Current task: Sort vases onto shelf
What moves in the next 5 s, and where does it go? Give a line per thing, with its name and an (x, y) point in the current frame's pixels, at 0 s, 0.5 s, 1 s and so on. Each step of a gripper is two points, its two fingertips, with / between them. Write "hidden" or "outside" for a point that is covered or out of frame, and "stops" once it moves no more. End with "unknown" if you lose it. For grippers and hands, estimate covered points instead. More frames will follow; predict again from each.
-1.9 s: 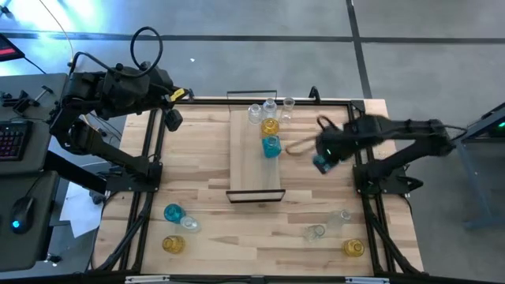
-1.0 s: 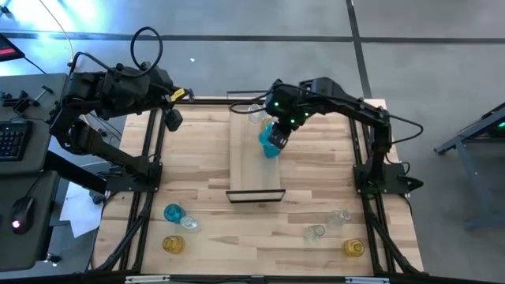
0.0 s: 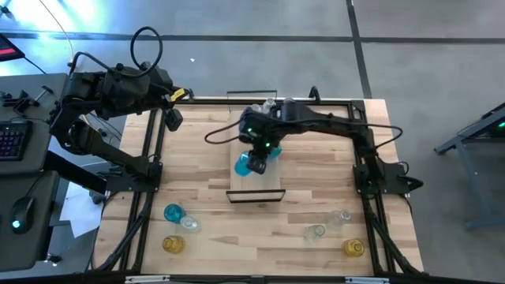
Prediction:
blue glass vase: (245, 163) (249, 165) (253, 167) (256, 170) (257, 174) (256, 175) (255, 174) stops
robot's right gripper: (251, 161)/(252, 156) (249, 162)/(251, 157) (257, 163)/(259, 158) (257, 167)/(258, 162) (258, 171)/(259, 166) (257, 173)/(258, 168) (257, 173)/(258, 166) (252, 170)/(253, 163) (252, 170)/(253, 162) (253, 166)/(254, 160) (252, 171)/(252, 171)

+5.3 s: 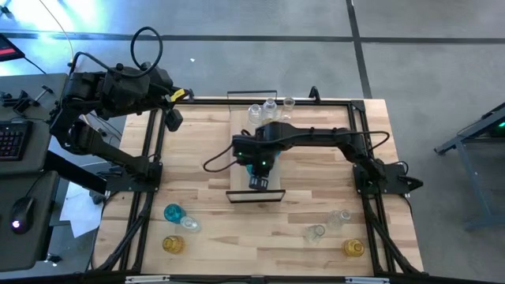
blue glass vase: (256, 167) (256, 165) (256, 161) (255, 159) (255, 159) (256, 161) (256, 161) (255, 158) (254, 154) (254, 149) (254, 146)
robot's right gripper: (258, 175)/(258, 175) (257, 182)/(257, 182) (256, 174)/(256, 174) (255, 173)/(255, 173) (260, 178)/(260, 178) (266, 170)/(266, 170) (259, 168)/(259, 168) (253, 182)/(253, 182) (245, 173)/(245, 173) (245, 165)/(245, 165) (246, 161)/(246, 161)

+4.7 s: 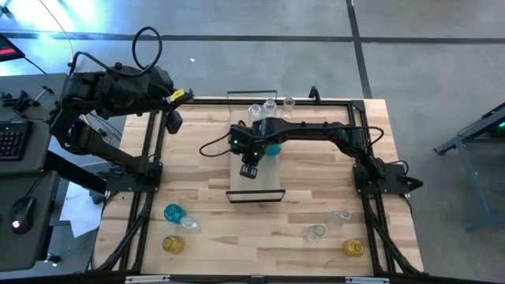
robot's left gripper: (191, 95)/(191, 95) (191, 95)/(191, 95) (191, 96)/(191, 96) (191, 96)/(191, 96) (191, 96)/(191, 96) (191, 96)/(191, 96) (190, 97)/(190, 97) (191, 125)/(191, 125) (211, 155)/(211, 155) (223, 188)/(223, 188) (182, 235)/(182, 235)
robot's right gripper: (246, 163)/(246, 163) (246, 159)/(246, 159) (246, 162)/(246, 162) (253, 164)/(253, 164) (253, 157)/(253, 157) (252, 155)/(252, 155) (260, 134)/(260, 134) (314, 112)/(314, 112) (341, 119)/(341, 119) (338, 153)/(338, 153) (338, 150)/(338, 150)

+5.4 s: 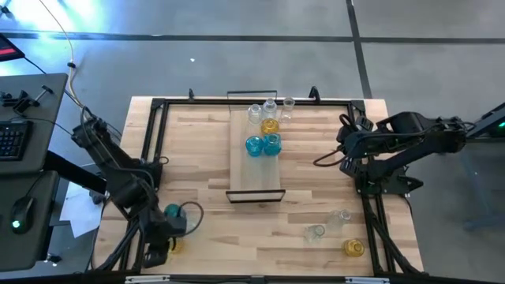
robot's left gripper: (166, 258)/(166, 258) (163, 263)/(163, 264) (166, 242)/(167, 256) (159, 245)/(161, 261) (165, 238)/(167, 255) (167, 234)/(169, 250) (167, 234)/(171, 251) (163, 238)/(166, 254) stops

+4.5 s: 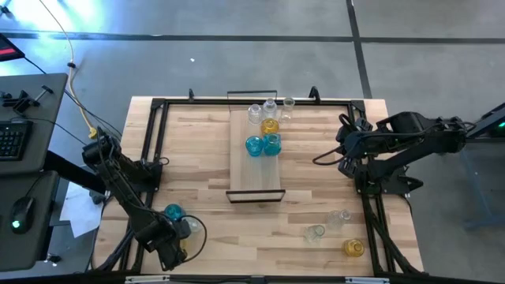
robot's left gripper: (165, 239)/(169, 252) (166, 239)/(169, 251) (164, 243)/(166, 251) (165, 241)/(168, 253) (170, 235)/(175, 248) (171, 236)/(176, 249) (173, 239)/(179, 252) (170, 239)/(175, 251) (171, 241)/(174, 249) (171, 241)/(174, 249) (173, 249)/(177, 257)

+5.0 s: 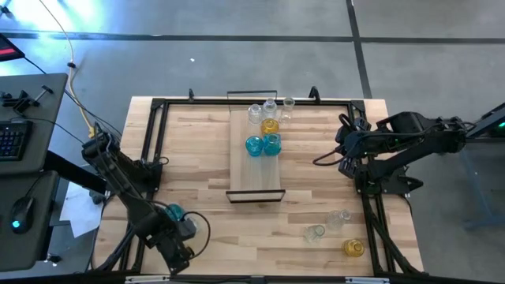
amber glass vase: (179, 248) (184, 243) (200, 218) (208, 201) (212, 175) (213, 135) (220, 119) (227, 119) (233, 125) (236, 128) (238, 130)
robot's left gripper: (173, 249)/(177, 257) (173, 238)/(177, 246) (185, 211)/(189, 219) (197, 193)/(200, 200) (195, 171)/(199, 177) (200, 132)/(204, 138) (206, 114)/(211, 120) (217, 113)/(221, 119) (225, 121)/(228, 126) (229, 121)/(233, 127) (228, 123)/(232, 129)

